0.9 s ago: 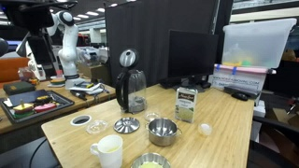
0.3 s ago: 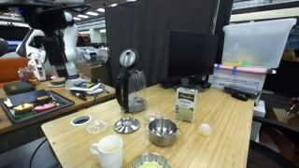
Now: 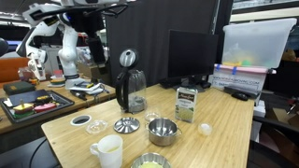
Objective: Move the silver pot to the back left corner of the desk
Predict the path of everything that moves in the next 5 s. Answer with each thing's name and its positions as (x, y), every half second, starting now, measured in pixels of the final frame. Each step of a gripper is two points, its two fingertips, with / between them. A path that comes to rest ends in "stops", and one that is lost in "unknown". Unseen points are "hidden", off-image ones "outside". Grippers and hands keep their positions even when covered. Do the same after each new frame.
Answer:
black robot gripper: (102, 68)/(98, 65) (111, 69)/(106, 66) (123, 82)/(118, 77) (146, 103)/(141, 94) (149, 105)/(147, 96) (151, 115)/(151, 104) (158, 129)/(161, 117) (157, 137)/(162, 124) (158, 137)/(162, 129) (160, 136)/(161, 133) (162, 134)/(163, 132)

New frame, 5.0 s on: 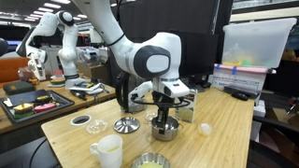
silver pot: (165, 128) (165, 128) (159, 119) (153, 110) (129, 104) (92, 101) (65, 100) (49, 101) (50, 105) (61, 113) (67, 118)
black robot gripper: (162, 134)/(163, 132) (162, 131)/(163, 129) (156, 122)/(156, 120) (149, 112)/(149, 110) (126, 105)/(125, 104) (91, 102)/(90, 101) (68, 99)/(67, 98) (56, 100)/(54, 98) (59, 105)/(57, 103) (70, 113)/(68, 111) (78, 116)/(77, 114)

